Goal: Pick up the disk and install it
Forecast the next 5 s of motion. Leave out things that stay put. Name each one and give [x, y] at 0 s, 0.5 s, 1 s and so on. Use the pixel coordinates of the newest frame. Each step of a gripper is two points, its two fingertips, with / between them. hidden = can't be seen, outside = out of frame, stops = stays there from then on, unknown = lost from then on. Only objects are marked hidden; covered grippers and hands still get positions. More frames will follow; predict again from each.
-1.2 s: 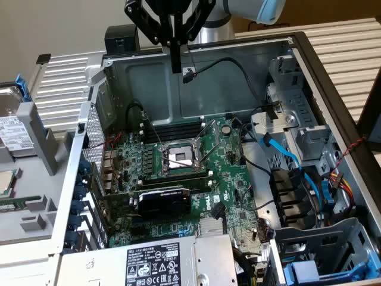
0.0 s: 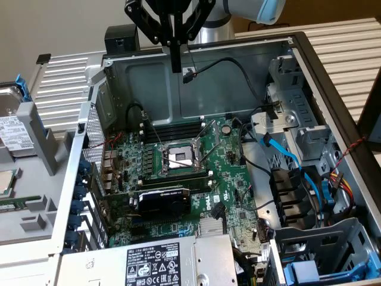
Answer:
black robot gripper: [175, 72]/[179, 72] [170, 72]/[174, 72] [165, 72]/[170, 72] [161, 72]/[165, 72] [158, 71]/[162, 71] [158, 71]/[162, 71] [158, 71]/[162, 71] [156, 67]/[160, 67] [146, 67]/[150, 66] [135, 67]/[139, 66] [126, 64]/[130, 64]

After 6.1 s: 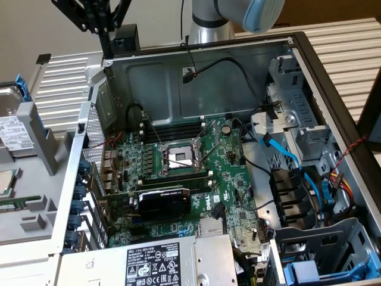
black robot gripper: [107, 59]/[111, 58] [94, 59]/[99, 59] [80, 60]/[85, 60] [65, 62]/[70, 61] [56, 61]/[60, 60] [47, 59]/[51, 59] [39, 56]/[43, 55] [30, 54]/[34, 53] [19, 55]/[24, 54] [8, 55]/[12, 55] [2, 52]/[6, 52]

